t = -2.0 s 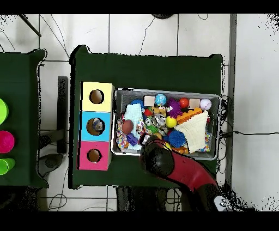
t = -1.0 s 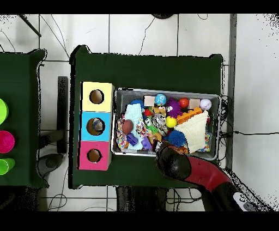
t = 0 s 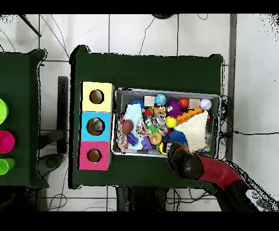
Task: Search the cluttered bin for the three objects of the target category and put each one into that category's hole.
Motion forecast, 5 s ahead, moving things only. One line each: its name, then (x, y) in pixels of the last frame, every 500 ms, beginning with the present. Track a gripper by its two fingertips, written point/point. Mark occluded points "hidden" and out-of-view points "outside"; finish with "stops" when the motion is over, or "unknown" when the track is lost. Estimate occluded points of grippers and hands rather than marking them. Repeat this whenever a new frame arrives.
gripper: (167, 142)/(175, 143) (166, 143)/(174, 144) (167, 141)/(175, 142) (173, 135)/(182, 136) (179, 128)/(187, 130) (182, 128)/(190, 129) (185, 131)/(193, 132) (186, 129)/(191, 130) (187, 130)/(187, 130) (183, 130)/(183, 130) (178, 129)/(178, 129)

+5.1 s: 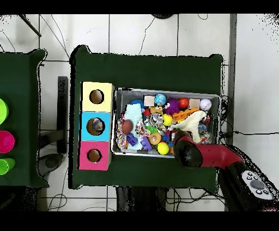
cream cloth: (189, 128) (183, 130) (175, 134) (172, 134) (166, 138) (158, 142) (154, 145) (152, 147) (151, 147) (146, 150) (144, 151)
blue spiky ball: (174, 142) hidden hidden hidden hidden hidden hidden (168, 145) stops
gripper: (178, 129)/(178, 129) (170, 134)/(170, 134) (162, 139)/(162, 139) (158, 140)/(158, 140) (147, 144)/(147, 144) (138, 154)/(138, 154) (135, 163)/(135, 163) (136, 163)/(136, 163) (135, 163)/(135, 163) (130, 167)/(130, 167) (130, 166)/(130, 166)

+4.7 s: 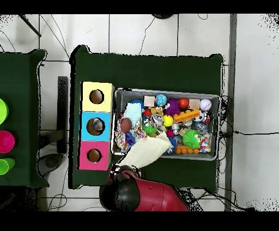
cream cloth: (144, 151) (144, 152) (142, 154) (140, 155) (140, 153) (140, 150) stops
gripper: (129, 167)/(129, 167) (131, 166)/(131, 166) (130, 170)/(130, 170) (132, 170)/(132, 170) (133, 163)/(133, 163) (135, 152)/(135, 152) (135, 142)/(135, 142) (129, 143)/(129, 143) (125, 144)/(127, 145) (123, 144)/(132, 145) (128, 141)/(137, 143)

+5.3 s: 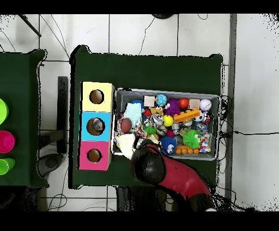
long orange toy brick: (187, 115) (187, 115) (187, 115) (187, 115) (188, 114) (190, 114) stops
gripper: (145, 137)/(154, 141) (171, 138)/(178, 142) (181, 132)/(189, 135) (183, 124)/(190, 127) (186, 121)/(193, 124) (189, 119)/(197, 121) (193, 117)/(201, 119) (193, 116)/(200, 117) (196, 116)/(203, 117) (207, 119)/(215, 120) (213, 122)/(221, 124)

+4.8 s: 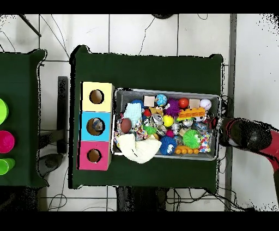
gripper: (212, 120)/(220, 122) (209, 127)/(217, 128) (199, 133)/(207, 134) (191, 131)/(199, 132) (187, 131)/(194, 132) (190, 131)/(197, 131) (194, 129)/(202, 129) (193, 128)/(201, 128) (194, 129)/(201, 129) (195, 128)/(203, 129) (198, 126)/(206, 126)

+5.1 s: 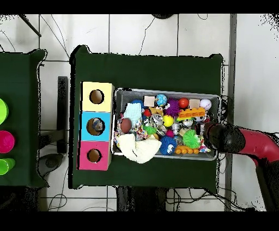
gripper: (199, 125)/(207, 126) (200, 123)/(209, 123) (197, 123)/(205, 123) (198, 119)/(206, 120) (198, 120)/(206, 121) (198, 121)/(206, 122) (195, 125)/(203, 124) (198, 124)/(200, 123) (199, 124)/(199, 124) (201, 123)/(201, 123) (204, 119)/(204, 119)

